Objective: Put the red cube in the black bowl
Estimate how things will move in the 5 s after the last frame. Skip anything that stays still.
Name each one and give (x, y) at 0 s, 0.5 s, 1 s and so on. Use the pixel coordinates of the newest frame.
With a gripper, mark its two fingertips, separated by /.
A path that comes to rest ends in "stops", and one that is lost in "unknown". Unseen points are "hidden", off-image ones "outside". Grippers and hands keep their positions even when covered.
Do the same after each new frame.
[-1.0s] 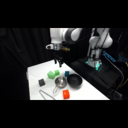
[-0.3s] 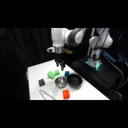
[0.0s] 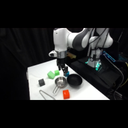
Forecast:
red cube: (66, 94) (66, 94) (66, 94) (66, 94) (66, 94) (66, 94) (66, 95) (65, 95) (67, 91) (70, 86) (70, 80)
gripper: (60, 70)/(64, 75) (60, 76)/(64, 84) (61, 83)/(65, 91) (64, 87)/(68, 97) (64, 88)/(68, 98) (64, 89)/(68, 98) (65, 92)/(67, 99) (64, 93)/(66, 98) (66, 90)/(68, 95) (69, 85)/(72, 90) (69, 79)/(72, 82)

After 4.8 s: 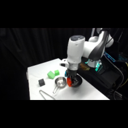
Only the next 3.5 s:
red cube: (70, 82) (71, 77) (73, 75) (75, 75) (73, 79) (72, 81) stops
gripper: (69, 81)/(72, 85) (70, 76)/(73, 79) (73, 74)/(75, 77) (74, 74)/(76, 77) (73, 75)/(77, 79) (72, 74)/(77, 80) (71, 72)/(76, 77) unknown

